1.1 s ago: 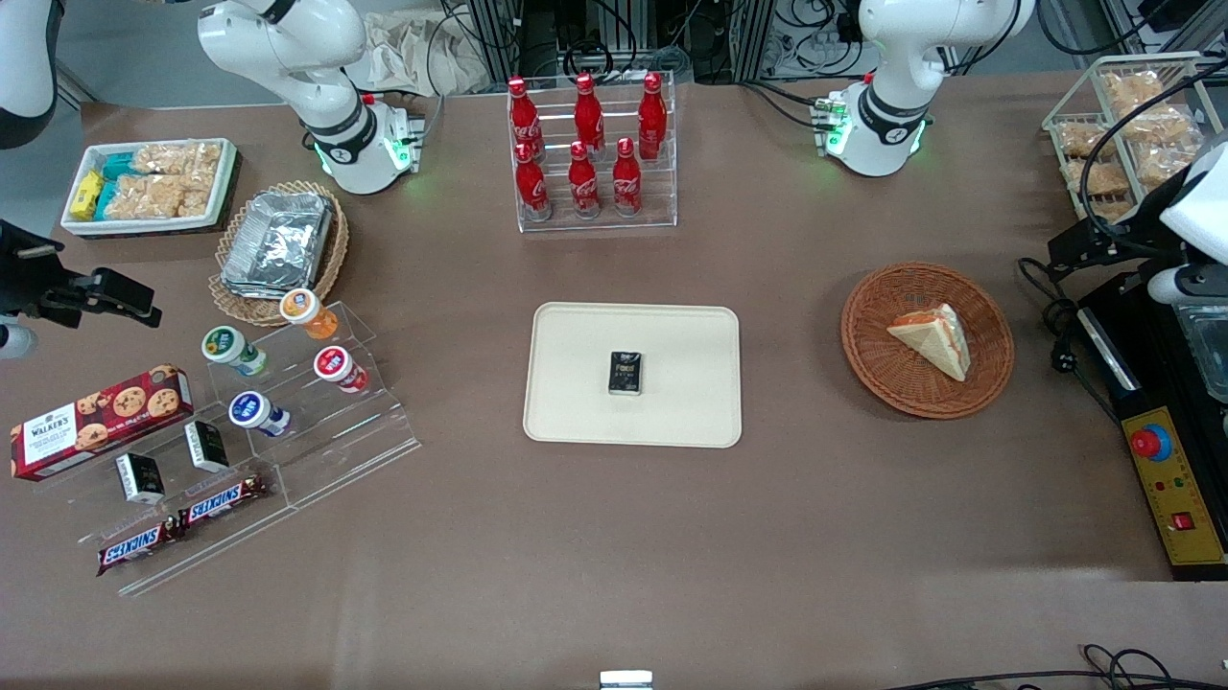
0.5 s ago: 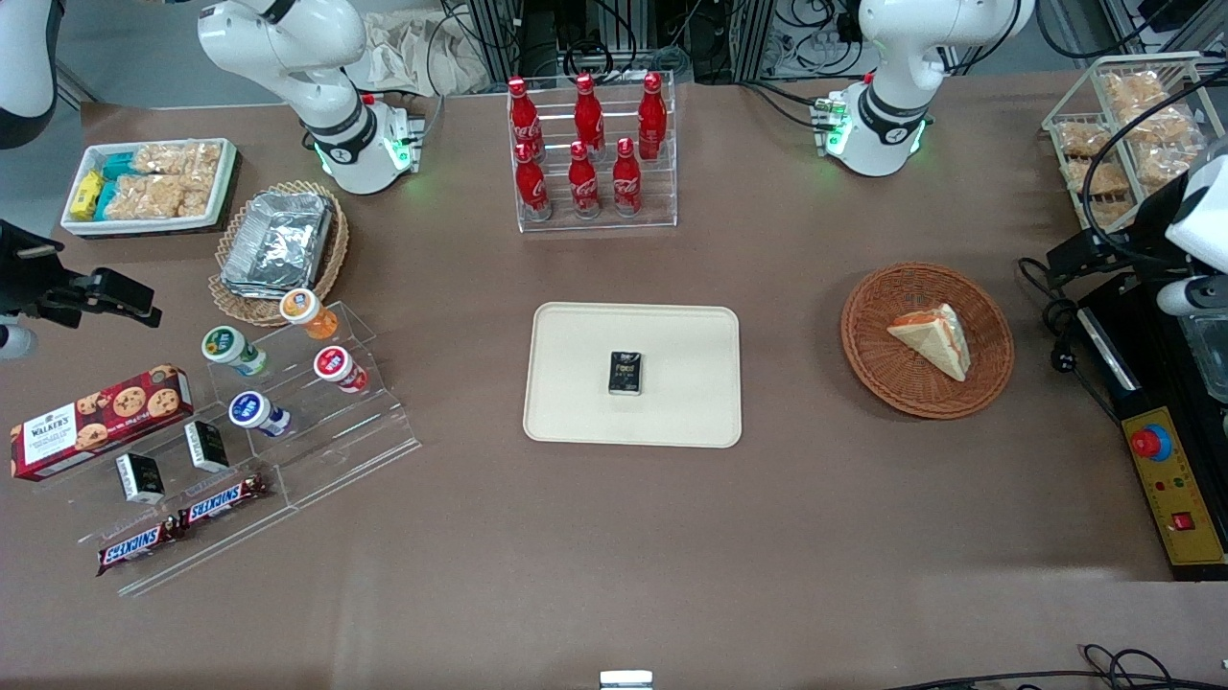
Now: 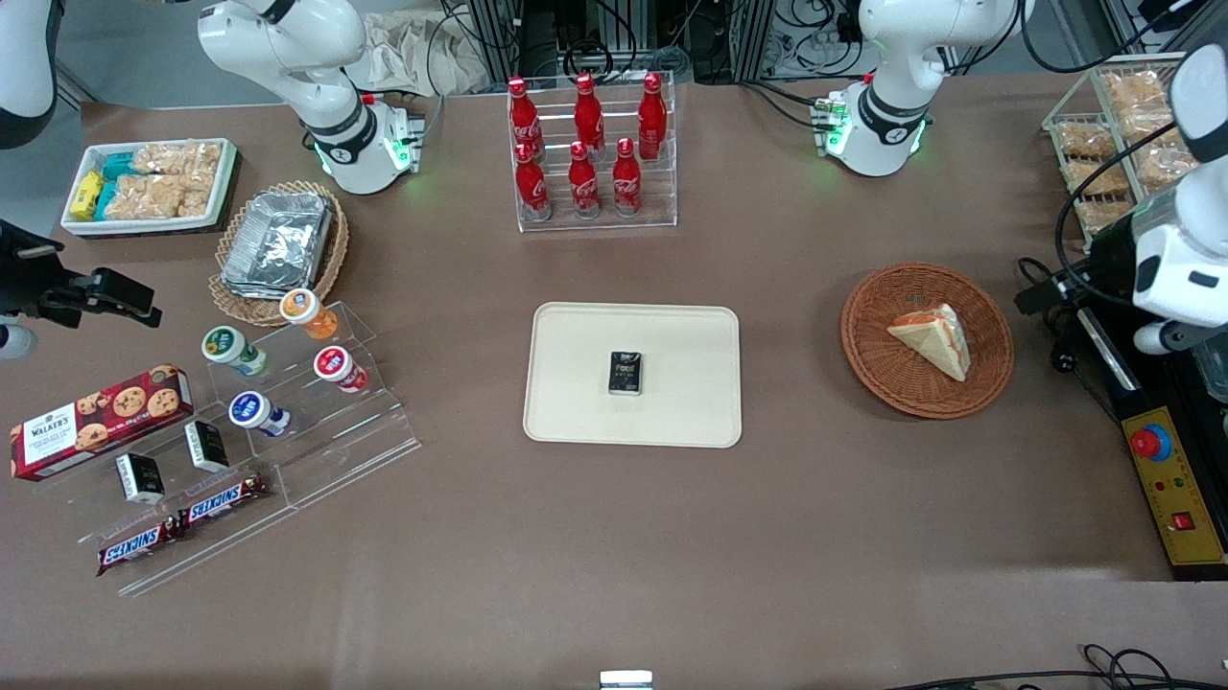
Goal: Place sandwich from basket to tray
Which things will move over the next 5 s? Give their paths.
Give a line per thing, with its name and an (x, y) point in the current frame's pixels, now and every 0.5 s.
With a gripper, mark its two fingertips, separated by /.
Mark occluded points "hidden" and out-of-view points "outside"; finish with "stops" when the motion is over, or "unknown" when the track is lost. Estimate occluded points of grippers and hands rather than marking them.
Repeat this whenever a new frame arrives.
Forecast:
triangular sandwich: (934, 339) (934, 339) (934, 339) (934, 339) (934, 339) (948, 345) (982, 348) (956, 351) (865, 362) (774, 373) (741, 386)
gripper: (1022, 307)/(1084, 278) (978, 334)/(1015, 293) (952, 341)/(981, 298) (927, 345)/(952, 305) (924, 340)/(946, 304) (929, 337)/(938, 322) (976, 338)/(985, 330) (989, 312)/(1003, 304) (879, 311)/(894, 307) (767, 338)/(781, 337) (729, 366)/(741, 366)

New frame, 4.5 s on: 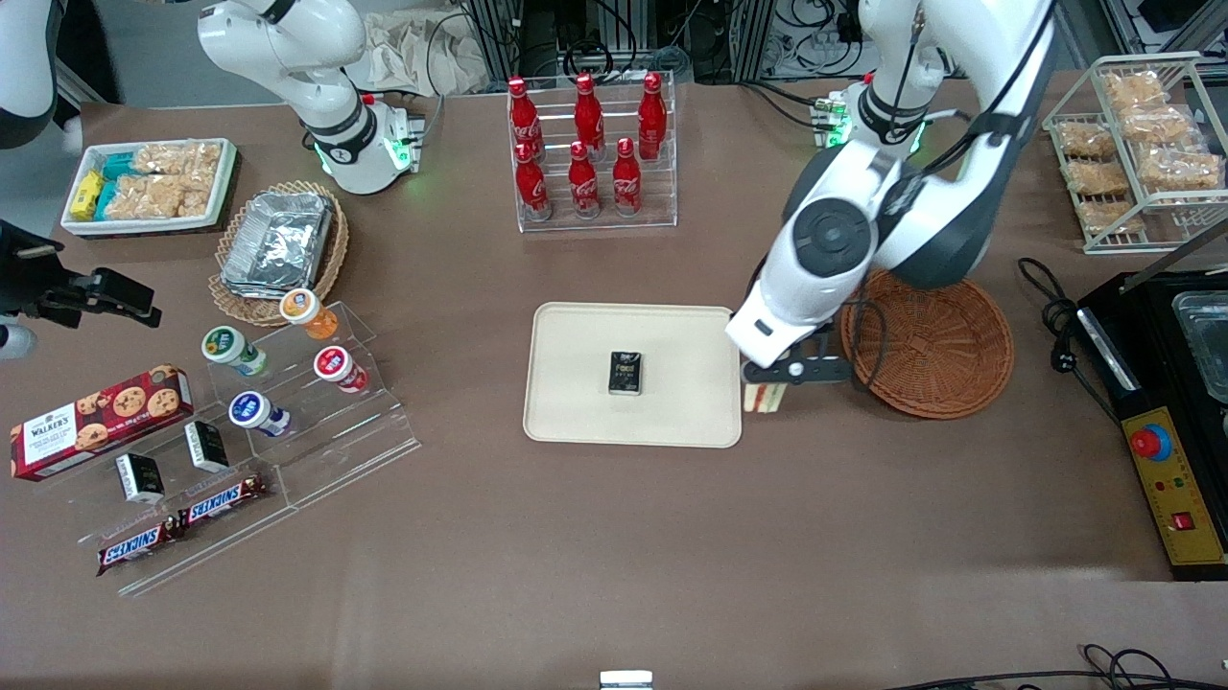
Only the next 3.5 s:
triangular sandwich: (767, 374) (738, 387) (717, 394) stops
gripper: (763, 341)/(776, 341) (727, 367)/(739, 366) (719, 376)/(731, 375) (706, 373)/(719, 372) (691, 379)/(737, 376) (713, 393)/(769, 377) (825, 350)/(887, 321) (995, 276)/(1069, 261)

